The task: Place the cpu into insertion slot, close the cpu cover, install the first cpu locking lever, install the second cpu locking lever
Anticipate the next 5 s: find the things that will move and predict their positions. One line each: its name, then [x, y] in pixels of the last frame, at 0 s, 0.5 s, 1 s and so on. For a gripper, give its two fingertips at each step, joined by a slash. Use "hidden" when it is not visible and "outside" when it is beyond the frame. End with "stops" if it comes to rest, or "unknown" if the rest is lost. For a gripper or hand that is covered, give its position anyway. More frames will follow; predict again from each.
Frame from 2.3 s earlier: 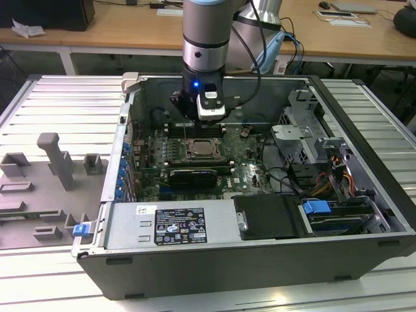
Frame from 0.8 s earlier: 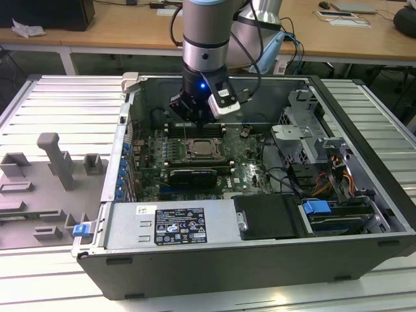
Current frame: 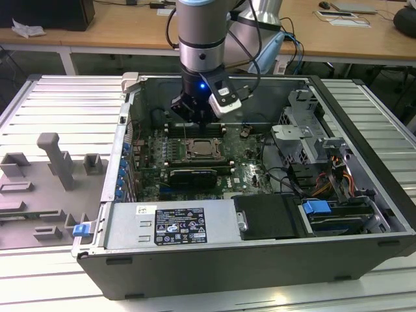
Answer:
gripper: [203, 135]/[203, 135] [201, 135]/[201, 135] [199, 136]/[199, 136] [198, 136]/[198, 136] [192, 136]/[191, 136] [180, 131]/[180, 131] [180, 130]/[180, 130] [180, 128]/[180, 128] [179, 126]/[179, 126] [179, 125]/[178, 125] [187, 124]/[187, 124]

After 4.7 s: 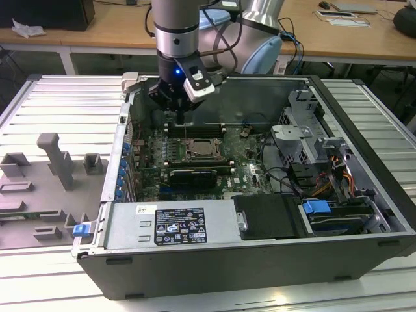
metal CPU locking lever: [185, 129] [195, 132] [199, 133] stops
gripper: [181, 124]/[180, 124] [194, 125]/[194, 125] [195, 123]/[195, 123] [195, 124]/[195, 124] [197, 127]/[197, 127] [201, 129]/[201, 129] [203, 129]/[202, 129] [203, 130]/[203, 130] [204, 130]/[204, 130] stops

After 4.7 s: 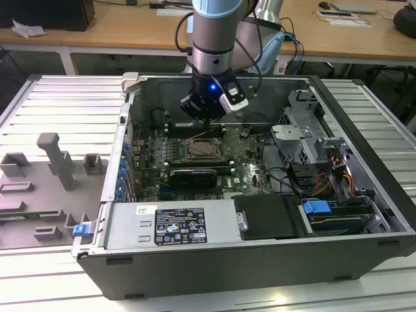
gripper: [206, 131]/[206, 131] [207, 132]/[207, 132] [208, 134]/[208, 134] [208, 135]/[208, 135] [208, 135]/[208, 135] [209, 136]/[208, 136] stops

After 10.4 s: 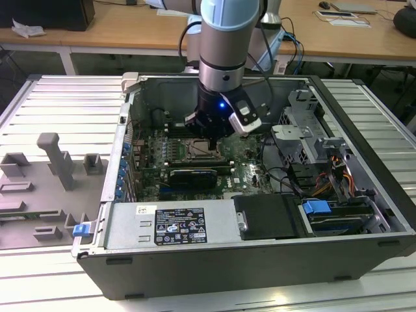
metal CPU locking lever: [202, 151] [202, 151] [201, 153] [201, 156] [200, 158] stops
gripper: [213, 150]/[212, 150] [213, 153]/[213, 153] [207, 155]/[207, 155] [201, 158]/[201, 158] [198, 159]/[198, 159] [194, 159]/[194, 159] [190, 160]/[190, 160] [187, 159]/[187, 160] stops

